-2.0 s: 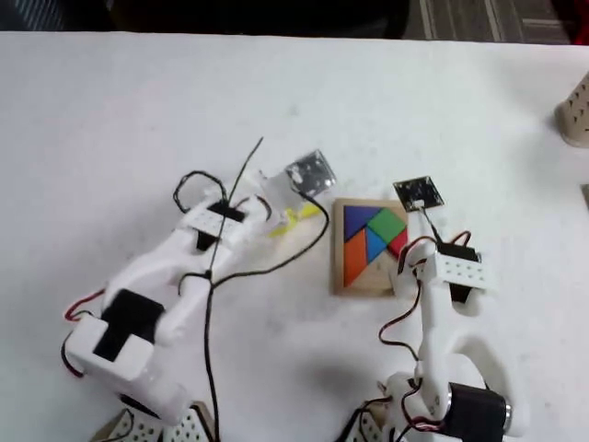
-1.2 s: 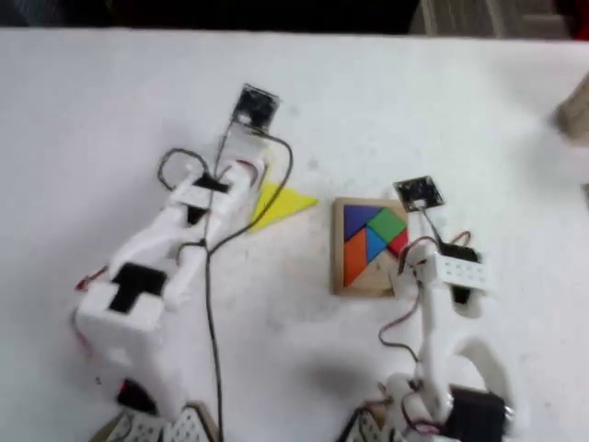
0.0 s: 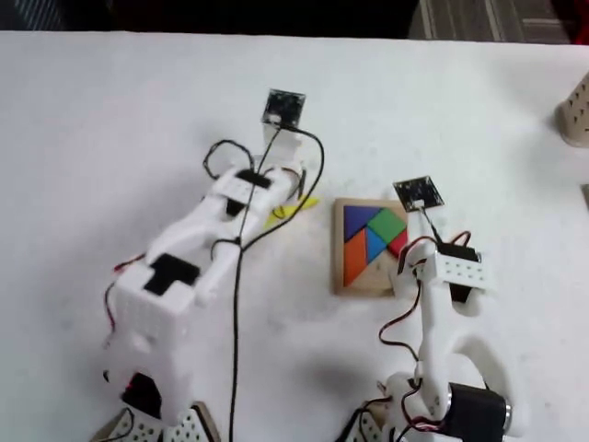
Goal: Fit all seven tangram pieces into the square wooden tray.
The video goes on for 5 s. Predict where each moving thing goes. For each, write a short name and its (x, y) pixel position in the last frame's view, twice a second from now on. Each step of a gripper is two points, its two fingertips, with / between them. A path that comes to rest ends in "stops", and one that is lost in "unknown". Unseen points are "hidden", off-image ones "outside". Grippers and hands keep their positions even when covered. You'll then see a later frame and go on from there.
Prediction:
yellow triangle piece: (278, 205) (270, 227) (261, 268) (261, 268) (261, 268) (259, 267) (258, 266) (258, 265) (258, 263) stops
wooden tray with tangram pieces: (383, 248) (383, 248) (383, 248) (383, 248) (383, 248) (383, 250) (385, 257) (387, 263) (388, 266) stops
left gripper: (293, 191)/(274, 187) (276, 210)/(256, 204) (269, 252)/(248, 245) (267, 271)/(247, 248) (263, 278)/(247, 248) (255, 281)/(243, 247) (251, 284)/(241, 247) (253, 282)/(243, 245) (257, 279)/(247, 242) (260, 276)/(251, 239) (263, 271)/(252, 236)
right gripper: (401, 276)/(418, 271) (401, 276)/(418, 271) (401, 276)/(418, 271) (399, 276)/(415, 271) (397, 277)/(414, 271) (396, 278)/(412, 272) (393, 284)/(410, 278) (392, 291)/(409, 285) (393, 298)/(409, 291) (394, 305)/(409, 298) (394, 308)/(410, 300)

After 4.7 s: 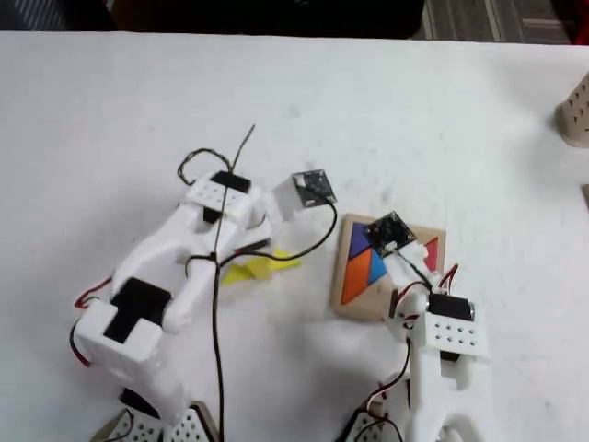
yellow triangle piece: (259, 261) (260, 258) (261, 252) (261, 248) (261, 248) (262, 246) (262, 242) (256, 217) (254, 211) stops
left gripper: (261, 274)/(252, 238) (264, 268)/(252, 235) (266, 259)/(253, 231) (266, 255)/(252, 228) (265, 261)/(249, 226) (267, 261)/(248, 225) (271, 257)/(249, 223) (266, 235)/(248, 210) (269, 233)/(244, 202) (272, 233)/(240, 196) (263, 228)/(237, 193)

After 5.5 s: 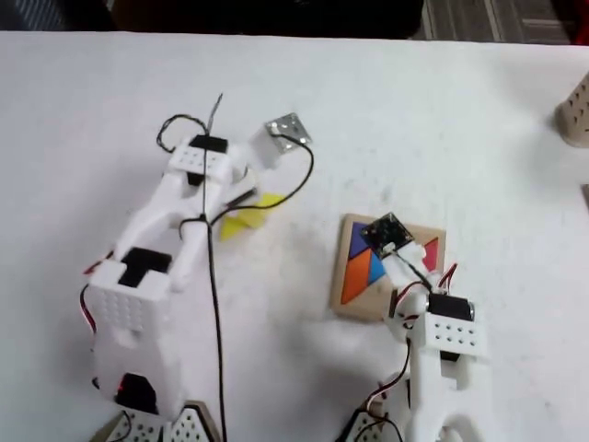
yellow triangle piece: (248, 208) (244, 207) (241, 200) (239, 196) (239, 192) (237, 185) (234, 175) (234, 188) (238, 219) (239, 225) (239, 225)
left gripper: (255, 224)/(234, 190) (250, 222)/(230, 188) (244, 215)/(229, 185) (243, 212)/(228, 183) (242, 207)/(224, 175) (240, 199)/(222, 168) (237, 185)/(224, 165) (236, 203)/(223, 177) (239, 243)/(226, 208) (243, 237)/(227, 207) (247, 220)/(228, 200)

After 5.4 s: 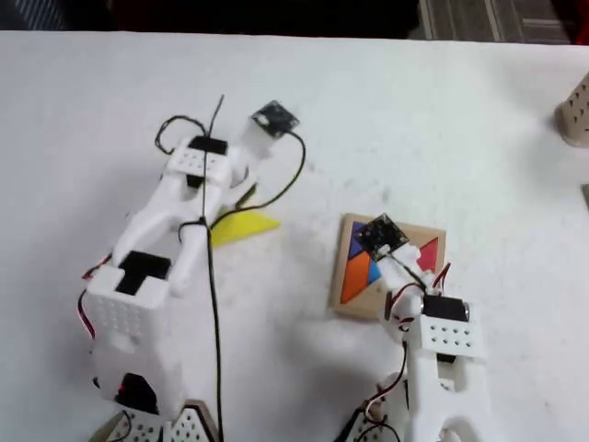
yellow triangle piece: (239, 225) (250, 236) (261, 248) (263, 250) (263, 250) (262, 251) (261, 252) (260, 253) (262, 251) (261, 247) (265, 256)
left gripper: (250, 206)/(228, 193) (250, 223)/(229, 210) (250, 240)/(230, 227) (257, 252)/(239, 231) (265, 263)/(251, 232) (268, 268)/(251, 233) (270, 271)/(249, 234) (271, 274)/(247, 236) (269, 265)/(248, 233) (268, 260)/(249, 230) (270, 271)/(252, 240)

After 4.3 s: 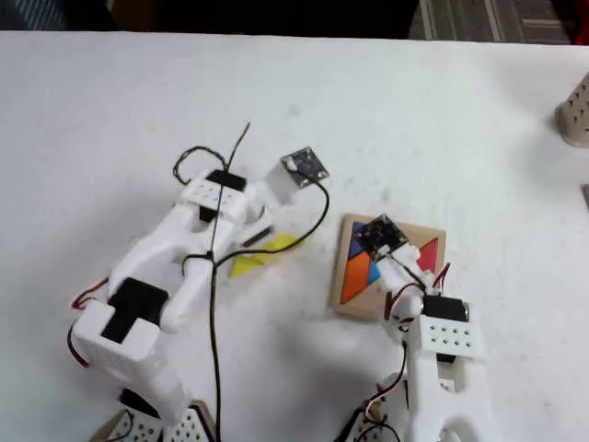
yellow triangle piece: (261, 247) (261, 247) (270, 270) (279, 294) (282, 310) (281, 307) (281, 298) (281, 295) (281, 291) (287, 280) (295, 257)
left gripper: (268, 260)/(249, 230) (268, 260)/(249, 230) (274, 288)/(255, 255) (280, 316)/(260, 280) (282, 331)/(266, 294) (280, 322)/(268, 288) (280, 311)/(268, 282) (277, 323)/(266, 280) (282, 313)/(269, 274) (281, 296)/(270, 266) (288, 272)/(273, 248)

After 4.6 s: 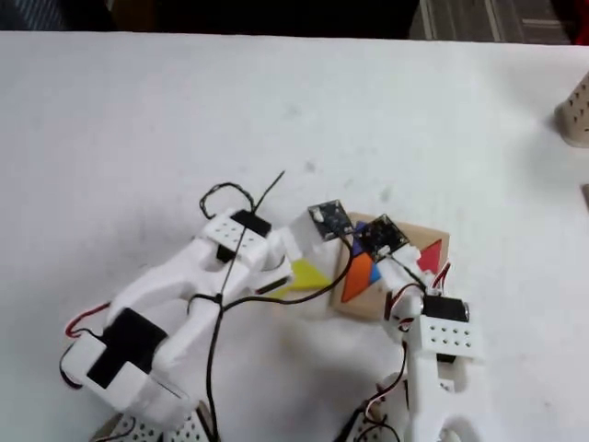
yellow triangle piece: (288, 278) (297, 251) (306, 225) (312, 215) (317, 211) (319, 210) (322, 213) (322, 208) (305, 230) (289, 223) (289, 223)
left gripper: (281, 293)/(270, 264) (290, 267)/(273, 244) (300, 241)/(277, 223) (306, 231)/(282, 214) (310, 224)/(288, 208) (318, 229)/(291, 208) (329, 235)/(299, 210) (342, 215)/(309, 203) (324, 236)/(291, 221) (297, 241)/(272, 221) (308, 239)/(272, 219)

